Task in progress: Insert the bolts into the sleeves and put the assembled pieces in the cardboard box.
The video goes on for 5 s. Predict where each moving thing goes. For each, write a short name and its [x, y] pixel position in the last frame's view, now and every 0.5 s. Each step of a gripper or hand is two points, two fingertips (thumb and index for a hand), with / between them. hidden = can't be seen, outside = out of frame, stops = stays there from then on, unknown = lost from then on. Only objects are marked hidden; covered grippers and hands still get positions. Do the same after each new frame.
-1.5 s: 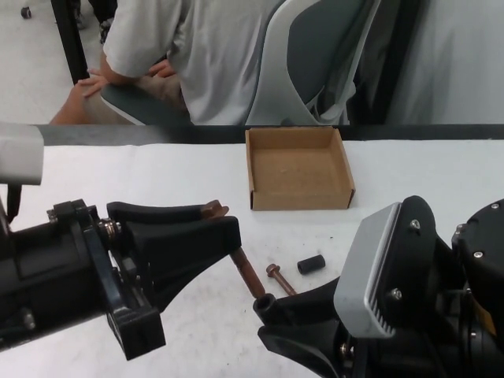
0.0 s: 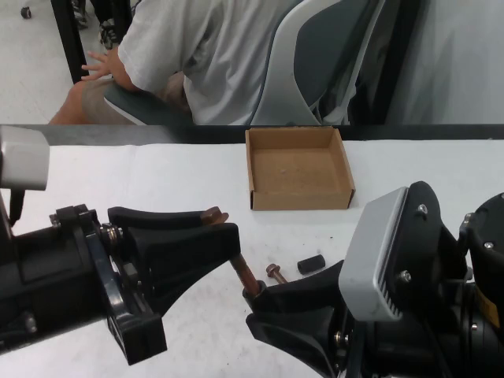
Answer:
rusty bolt: [235, 255] [236, 243] [238, 238] [262, 229] [303, 200] [337, 176] [324, 165] [321, 154] [316, 157] [314, 157] [310, 161]
black sleeve: [261, 302] [247, 256] [246, 243] [257, 218] [296, 190] [334, 169] [316, 155] hidden hidden hidden hidden
left gripper: [238, 238]/[221, 222] [239, 227]/[223, 210] [238, 222]/[217, 204] [229, 220]/[192, 198] [200, 219]/[165, 203] [190, 232]/[154, 221] [160, 209]/[135, 183] [127, 238]/[156, 226] [126, 252]/[149, 239] [111, 275]/[133, 258] [96, 279]/[119, 265]
right gripper: [250, 324]/[257, 297] [235, 279]/[245, 252] [234, 266]/[245, 240] [248, 239]/[262, 216] [289, 209]/[304, 192] [327, 187]/[341, 173] [311, 164]/[323, 154] [307, 155]/[318, 146] [304, 163]/[315, 152] stops
hand on the left: [88, 54]/[82, 67] [89, 53]/[83, 67] [90, 52]/[82, 66] [91, 49]/[81, 61] [98, 40]/[82, 42] [109, 32]/[89, 31] [118, 25]/[98, 26] [107, 20]/[82, 21] [83, 33]/[62, 35] [64, 76]/[53, 86] [68, 83]/[56, 92]
hand on the right: outside outside outside outside outside outside [161, 45]/[150, 41] [155, 44]/[141, 37] [135, 45]/[121, 36] outside outside

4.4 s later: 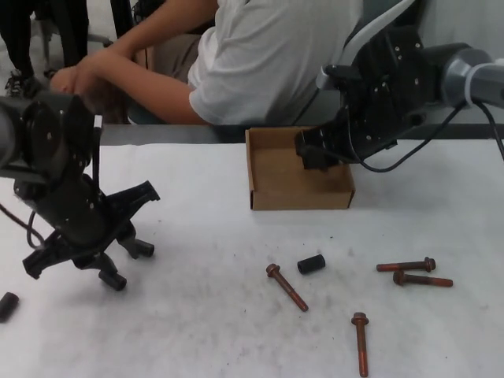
rusty bolt: [314, 157] [312, 158] [304, 177] stops
black sleeve: [113, 279] [113, 279] [113, 279] [113, 279] [111, 281] [118, 268] [155, 221] [162, 209] [141, 198] [143, 201] [144, 202]
left gripper: [115, 273]/[136, 257] [97, 280]/[120, 265] [94, 278]/[115, 263] [108, 289]/[127, 273] [106, 291]/[121, 282] [112, 278]/[129, 269] [150, 229]/[165, 219] [164, 213]/[171, 204] [157, 196]/[146, 188] [159, 199]/[148, 190] [160, 200]/[149, 191]
right gripper: [305, 164]/[314, 152] [304, 163]/[314, 151] [299, 162]/[320, 150] [305, 161]/[325, 148] [322, 187]/[342, 173] [340, 143]/[359, 129] [371, 189]/[391, 176] [378, 265]/[399, 252] [379, 314]/[403, 300] [363, 343]/[392, 332] [347, 345]/[383, 341]
hand on the left: [63, 75]/[52, 85] [66, 81]/[55, 91] [73, 89]/[61, 98] [73, 91]/[60, 99] [76, 95]/[64, 104] [87, 102]/[80, 117] outside [101, 86]/[91, 104] [106, 84]/[94, 108] [107, 80]/[95, 103] [113, 80]/[100, 102]

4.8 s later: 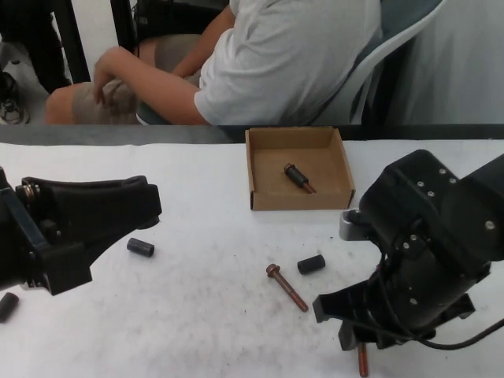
black sleeve: [144, 202] [144, 202] [145, 204] [147, 206] [147, 206] [152, 213] [196, 264] [231, 289] [239, 277] [246, 275] [253, 277]
rusty bolt: [361, 344] [361, 344] [364, 344] [367, 345] [369, 347] [378, 287] [402, 218] [364, 199] [297, 205] [279, 202] [270, 208]
left gripper: [160, 200]/[149, 191] [160, 200]/[149, 191] [161, 201]/[150, 192] [162, 203]/[151, 194] [163, 204]/[152, 195] [169, 214]/[158, 201] [212, 276]/[204, 253] [248, 306]/[241, 279] [257, 292]/[249, 267] [265, 289]/[256, 265] [271, 292]/[262, 267]
right gripper: [346, 347]/[382, 343] [350, 341]/[385, 338] [353, 340]/[381, 336] [356, 339]/[376, 335] [358, 341]/[374, 336] [368, 280]/[383, 272] [390, 206]/[402, 198] [352, 185]/[363, 178] [284, 192]/[295, 184] [265, 187]/[276, 180] [258, 192]/[269, 184]
hand on the left: [110, 80]/[98, 103] [117, 78]/[104, 101] [114, 80]/[102, 102] [108, 82]/[97, 105] [113, 81]/[101, 105] [124, 80]/[112, 102] [120, 80]/[108, 103] [109, 84]/[97, 108] [113, 86]/[101, 111] [129, 82]/[117, 105] [122, 80]/[110, 104]

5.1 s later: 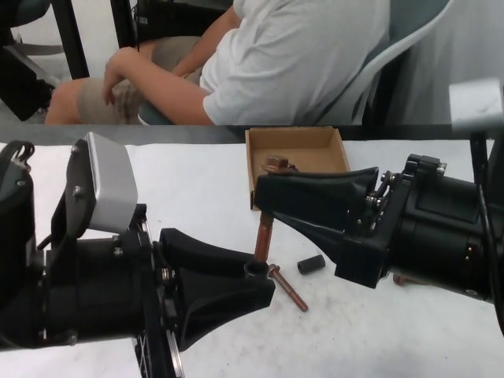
black sleeve: [254, 278] [257, 280] [255, 272] [259, 270] [267, 275] [246, 247] [244, 216] [254, 185] [264, 153] [276, 133] [275, 142]
rusty bolt: [268, 210] [267, 212] [265, 211] [264, 212] [262, 234] [246, 238] [245, 223] [255, 193] [265, 164] [277, 144] [277, 152]
left gripper: [272, 292]/[263, 267] [275, 295]/[265, 269] [274, 284]/[263, 260] [278, 276]/[266, 256] [284, 276]/[272, 257] [258, 245]/[248, 229] [254, 215]/[246, 200] [264, 185]/[258, 171] [274, 155]/[270, 141] [283, 139]/[285, 126] [278, 150]/[285, 138]
right gripper: [256, 194]/[267, 186] [255, 195]/[266, 187] [253, 192]/[263, 184] [250, 195]/[260, 185] [243, 219]/[254, 208] [240, 231]/[257, 210] [264, 261]/[281, 239] [306, 303]/[318, 285] [348, 345]/[356, 330] [353, 331]/[361, 318] [344, 307]/[353, 295]
hand on the left: [119, 80]/[107, 104] [112, 83]/[100, 109] [115, 86]/[103, 111] [96, 91]/[79, 110] [57, 97]/[38, 114] outside outside outside outside outside outside
hand on the right: outside outside outside [116, 59]/[102, 48] outside [195, 104]/[182, 109] outside outside outside outside outside

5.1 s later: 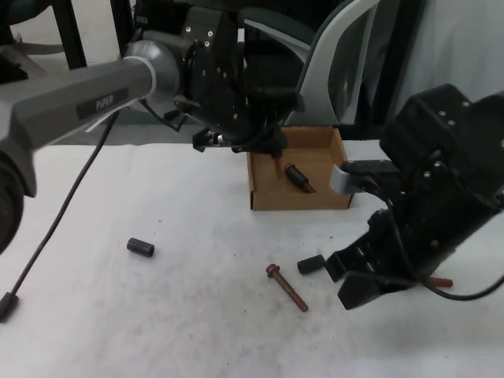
black sleeve: [275, 145] [261, 148] hidden hidden hidden hidden [260, 170] [263, 173] stops
rusty bolt: [276, 154] [262, 156] hidden hidden hidden hidden [260, 174] [262, 178] stops
rusty bolt: [287, 287] [287, 287] [287, 287] [287, 287] [287, 287] [287, 287] [287, 287] [287, 287] [289, 287] [289, 250] [288, 203]
cardboard box: [299, 169] [299, 169] [293, 161] [286, 154] [281, 149] [285, 152] [292, 161] [296, 168] stops
left gripper: [276, 153]/[284, 142] [261, 155]/[269, 146] [256, 163]/[265, 154] [251, 171]/[261, 161] [247, 178]/[259, 166] [251, 177]/[266, 166] [259, 169]/[275, 158] [264, 141]/[281, 127] [223, 142]/[240, 130] [187, 144]/[206, 133] [155, 145]/[176, 135]
right gripper: [343, 303]/[352, 292] [308, 276]/[321, 267] [295, 279]/[313, 268] [281, 282]/[304, 269] [271, 285]/[297, 270] [272, 291]/[298, 276] [273, 294]/[298, 279] [274, 294]/[298, 279] [282, 291]/[296, 281] [282, 253]/[294, 245] [281, 208]/[293, 199]

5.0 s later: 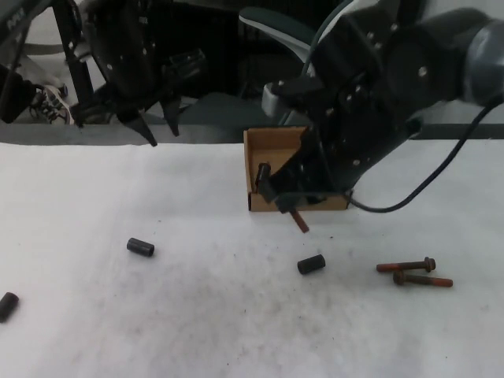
rusty bolt: [288, 203] [329, 231] [363, 258] [353, 231] [347, 209] [349, 214] [351, 235] [348, 255] [338, 272] [333, 266] [324, 255]
black sleeve: [140, 247] [140, 247] [140, 247] [140, 247] [140, 247] [140, 247] [140, 247] [140, 247] [148, 199] [181, 219] [186, 281]
left gripper: [155, 145]/[176, 135] [150, 172]/[172, 162] [139, 228]/[160, 213] [156, 235]/[172, 217] [146, 244]/[161, 226] [139, 252]/[153, 235] [137, 255]/[152, 242] [135, 256]/[150, 248] [144, 209]/[158, 203] [193, 229]/[182, 216] [202, 295]/[193, 274]
right gripper: [281, 208]/[293, 199] [321, 235]/[333, 224] [355, 261]/[367, 250] [340, 231]/[353, 222] [336, 209]/[347, 201] [339, 215]/[349, 207] [340, 236]/[349, 228] [338, 256]/[347, 247] [329, 274]/[337, 264] [323, 266]/[332, 258] [313, 254]/[323, 246]

